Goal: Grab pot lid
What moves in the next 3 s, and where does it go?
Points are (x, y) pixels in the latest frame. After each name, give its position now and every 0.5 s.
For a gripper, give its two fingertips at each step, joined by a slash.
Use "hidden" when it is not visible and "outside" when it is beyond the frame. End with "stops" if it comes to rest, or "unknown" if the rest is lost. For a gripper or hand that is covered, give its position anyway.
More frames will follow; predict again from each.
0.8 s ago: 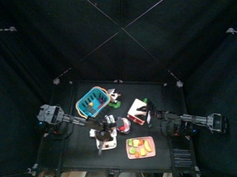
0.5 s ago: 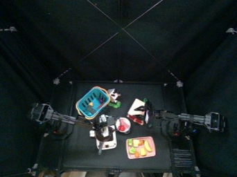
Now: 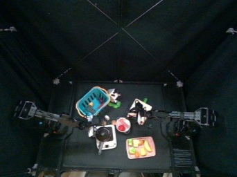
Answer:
robot's left gripper: (103, 124)/(103, 133) (97, 124)/(96, 133) (95, 118)/(94, 127) (95, 115)/(94, 124) stops
robot's right gripper: (126, 120)/(127, 113) (122, 130)/(122, 123) (114, 127)/(116, 121) (108, 135)/(110, 127) (101, 140)/(102, 131) stops

